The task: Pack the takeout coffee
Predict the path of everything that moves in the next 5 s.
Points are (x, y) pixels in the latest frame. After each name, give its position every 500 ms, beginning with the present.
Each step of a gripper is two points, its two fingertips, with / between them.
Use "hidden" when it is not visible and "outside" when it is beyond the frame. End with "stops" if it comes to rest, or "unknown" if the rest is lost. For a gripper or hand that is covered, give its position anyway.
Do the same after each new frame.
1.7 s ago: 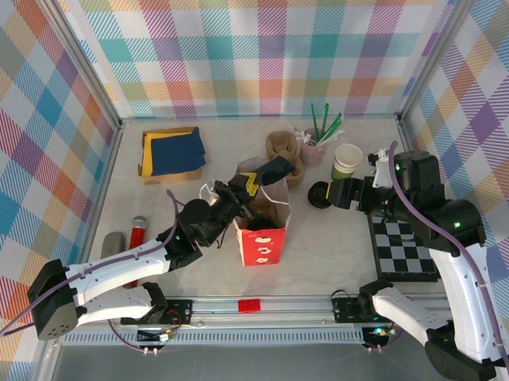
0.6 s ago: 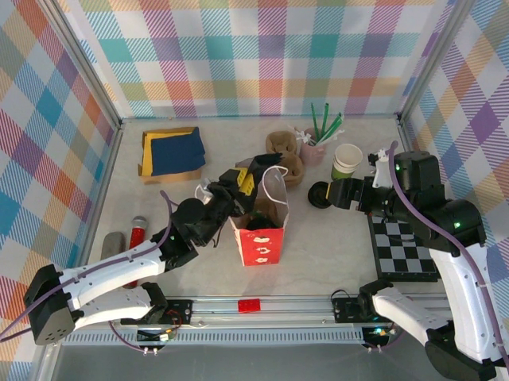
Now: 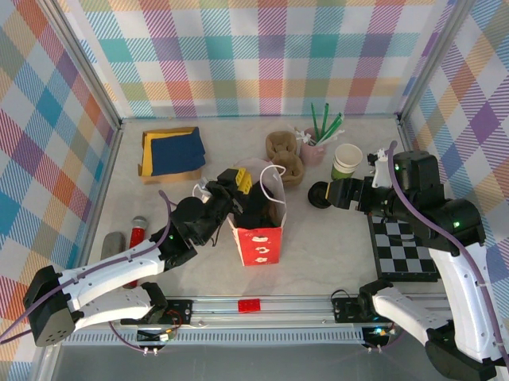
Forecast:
dark navy napkin: (254, 206) (256, 207) (257, 208) (257, 208) (257, 208) (257, 208) (258, 208) (260, 208) (262, 208) (262, 208) (268, 208)
red paper bag: (258, 212) (260, 212) (262, 212) (262, 212) (262, 212) (262, 212) (263, 212) (266, 212) (268, 212) (269, 212) (274, 211)
robot's left gripper: (247, 172)/(243, 167) (239, 158)/(235, 151) (211, 123)/(212, 113) (198, 141)/(215, 136) (181, 151)/(208, 149) (199, 165)/(225, 166) (209, 183)/(231, 185) (214, 184)/(235, 186) (217, 187)/(234, 188) (218, 189)/(233, 190) (221, 188)/(236, 189)
robot's right gripper: (330, 190)/(355, 194) (328, 190)/(354, 195) (323, 191)/(349, 195) (313, 194)/(340, 197) (301, 199)/(328, 198) (284, 200)/(312, 193) (285, 197)/(305, 192) (285, 197)/(301, 193) (286, 199)/(297, 196) (290, 197)/(293, 196) (294, 195)/(295, 194)

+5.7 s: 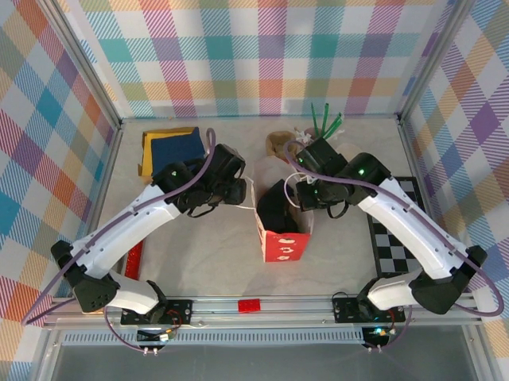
robot's left gripper: (224, 188)/(238, 189) (228, 180)/(245, 181) (226, 173)/(249, 176) (213, 166)/(237, 168) (189, 163)/(215, 163) (169, 165)/(197, 164) (156, 170)/(185, 170) (156, 177)/(186, 177) (154, 186)/(185, 186) (149, 194)/(185, 194) (150, 200)/(184, 200)
robot's right gripper: (305, 198)/(306, 198) (304, 199)/(315, 197) (300, 196)/(324, 192) (299, 195)/(332, 187) (307, 193)/(340, 182) (325, 188)/(360, 176) (344, 187)/(381, 175) (344, 196)/(381, 185) (343, 200)/(379, 191) (342, 206)/(377, 198) (343, 209)/(376, 202)

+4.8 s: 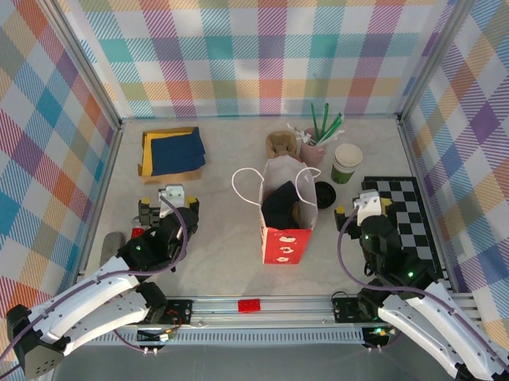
robot's left gripper: (150, 198)/(185, 197) (147, 207)/(181, 204) (141, 217)/(174, 212) (141, 220)/(173, 215) (140, 218)/(172, 211) (140, 216)/(172, 209) (139, 217)/(170, 208) (136, 217)/(167, 207) (135, 216)/(164, 205) stops
robot's right gripper: (343, 206)/(377, 200) (342, 212)/(376, 207) (340, 216)/(373, 212) (340, 219)/(371, 216) (347, 214)/(378, 216) (345, 209)/(376, 211) (347, 204)/(377, 207) (347, 201)/(377, 204) (345, 198)/(376, 200) (350, 197)/(380, 201) (350, 198)/(379, 202)

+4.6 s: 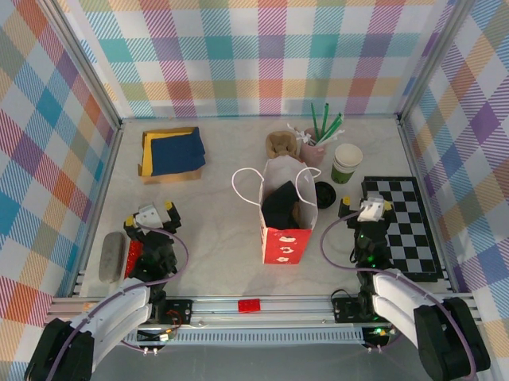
robot's left gripper: (133, 215)/(163, 203) (136, 214)/(165, 203) (136, 213)/(165, 202) (138, 210)/(166, 199) (142, 204)/(170, 194) (144, 202)/(172, 192) (158, 195)/(186, 192) (163, 194)/(191, 193) (163, 194)/(191, 193) (163, 185)/(190, 184) (162, 187)/(188, 185)
robot's right gripper: (351, 197)/(381, 201) (349, 197)/(378, 201) (348, 191)/(378, 195) (344, 188)/(373, 192) (334, 191)/(362, 189) (331, 190)/(359, 188) (330, 191)/(358, 187) (332, 185)/(359, 182) (336, 182)/(363, 182) stops

